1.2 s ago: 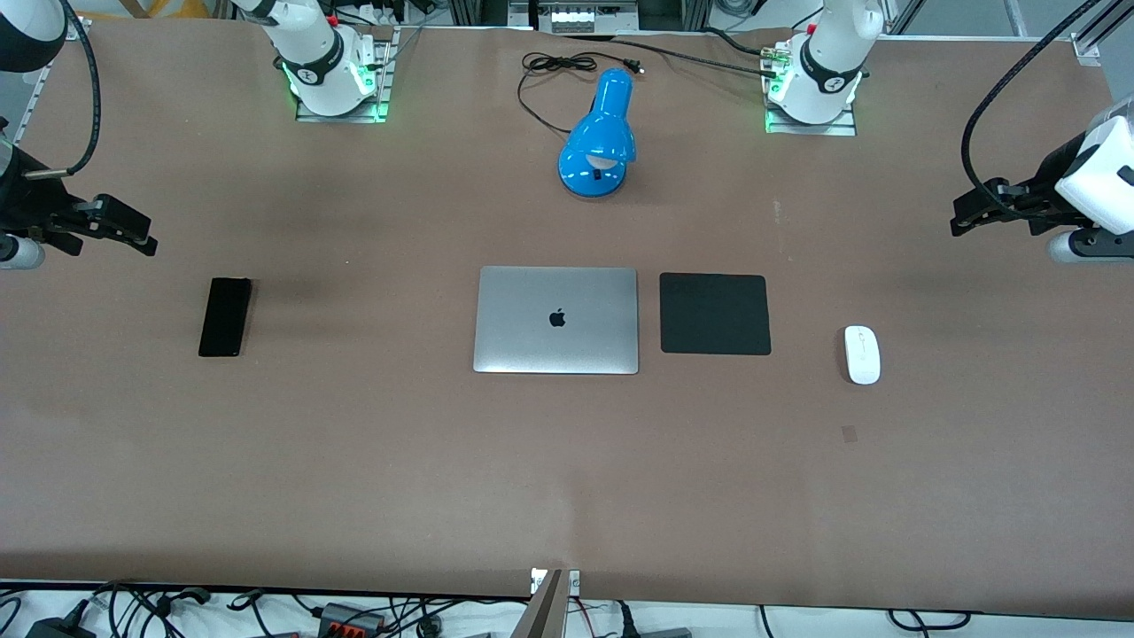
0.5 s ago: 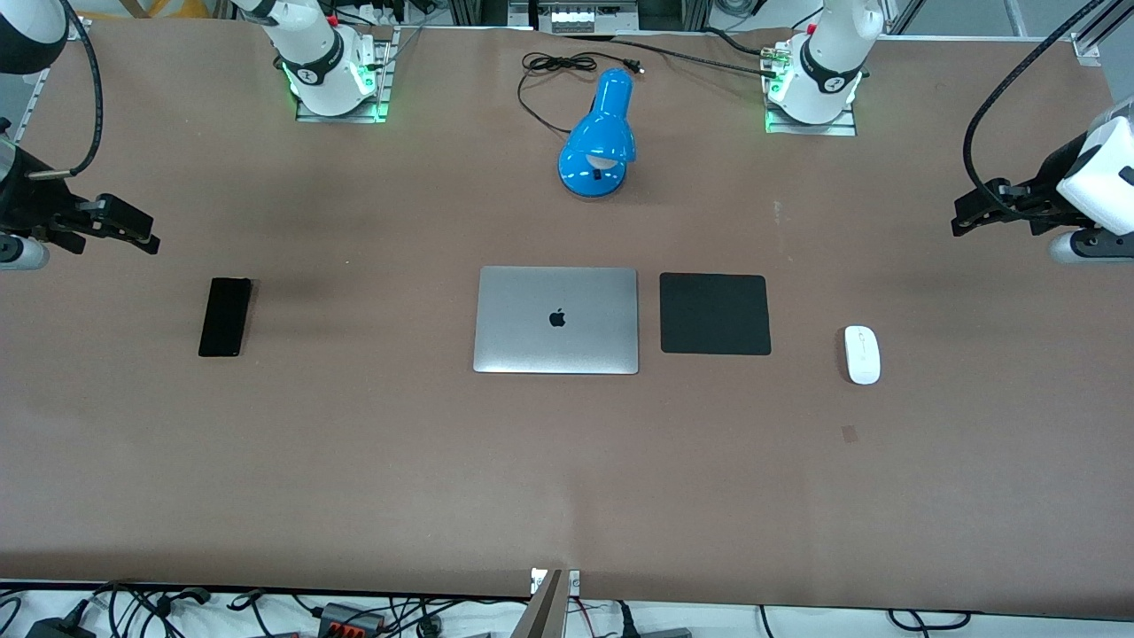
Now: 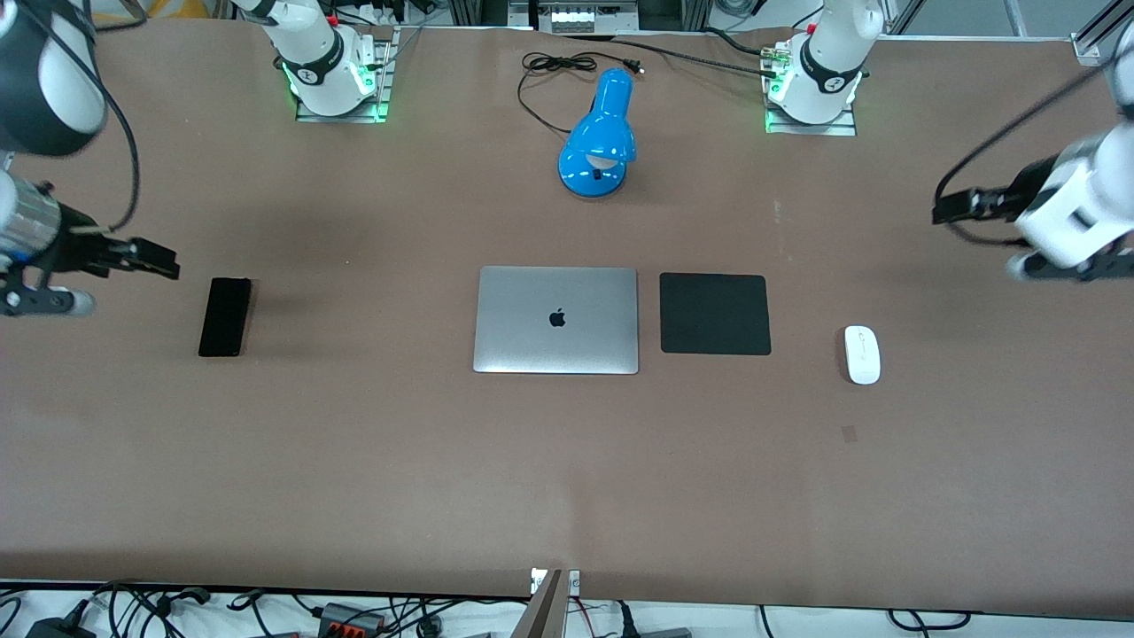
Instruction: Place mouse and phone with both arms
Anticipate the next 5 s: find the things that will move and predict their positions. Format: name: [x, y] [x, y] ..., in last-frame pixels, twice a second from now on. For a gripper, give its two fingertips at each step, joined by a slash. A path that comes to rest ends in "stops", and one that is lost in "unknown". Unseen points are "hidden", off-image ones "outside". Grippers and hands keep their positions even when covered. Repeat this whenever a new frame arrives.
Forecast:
black phone: [225, 317] [225, 317] [225, 317] [225, 317] [225, 317] [225, 317] [223, 317] [232, 318] [286, 322] [348, 318] [388, 314]
white computer mouse: [861, 354] [861, 354] [861, 354] [861, 354] [861, 354] [861, 354] [866, 352] [847, 343] [757, 315] [721, 315] [715, 315]
robot's left gripper: [937, 217]/[1004, 215] [874, 295]/[928, 294] [842, 349]/[891, 348] [836, 364]/[882, 365] [843, 364]/[888, 365] [841, 358]/[878, 359] [848, 363]/[877, 364] [835, 342]/[869, 347] [732, 316]/[765, 320] [695, 315]/[724, 316] [692, 314]/[720, 316]
robot's right gripper: [108, 270]/[172, 271] [154, 313]/[209, 316] [183, 318]/[231, 321] [191, 315]/[236, 318] [196, 318]/[240, 320] [199, 319]/[241, 320] [203, 318]/[240, 318] [205, 321]/[243, 317] [267, 333]/[306, 323] [337, 325]/[376, 318] [382, 318]/[419, 315]

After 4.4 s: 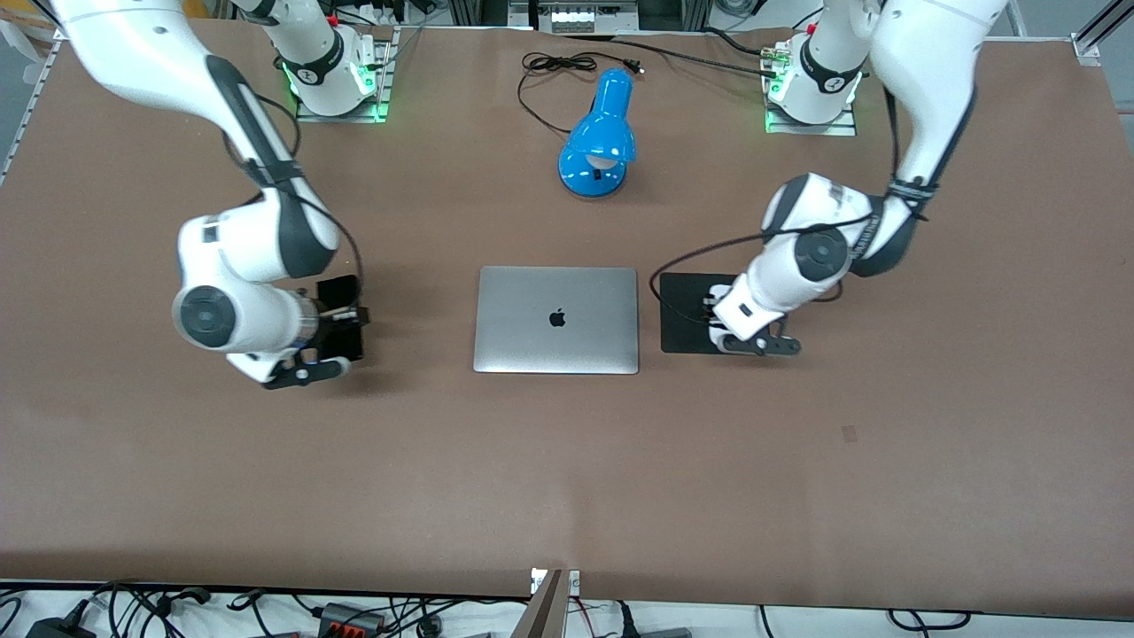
black phone: [338, 319] [378, 315] [418, 312] [435, 310] stops
robot's left gripper: [707, 317]/[736, 319] [692, 314]/[720, 316] [688, 314]/[728, 316] [689, 315]/[732, 317] [713, 324]/[759, 324] [811, 309]/[869, 318] [927, 271]/[999, 274] [949, 253]/[1021, 253] [954, 235]/[1022, 233] stops
robot's right gripper: [319, 327]/[358, 320] [372, 319]/[410, 316] [409, 313]/[446, 312] [414, 314]/[450, 315] [409, 316]/[453, 319] [371, 329]/[422, 334] [262, 339]/[323, 342] [75, 334]/[147, 336] [41, 288]/[118, 289] [77, 236]/[149, 237] [87, 233]/[155, 233]

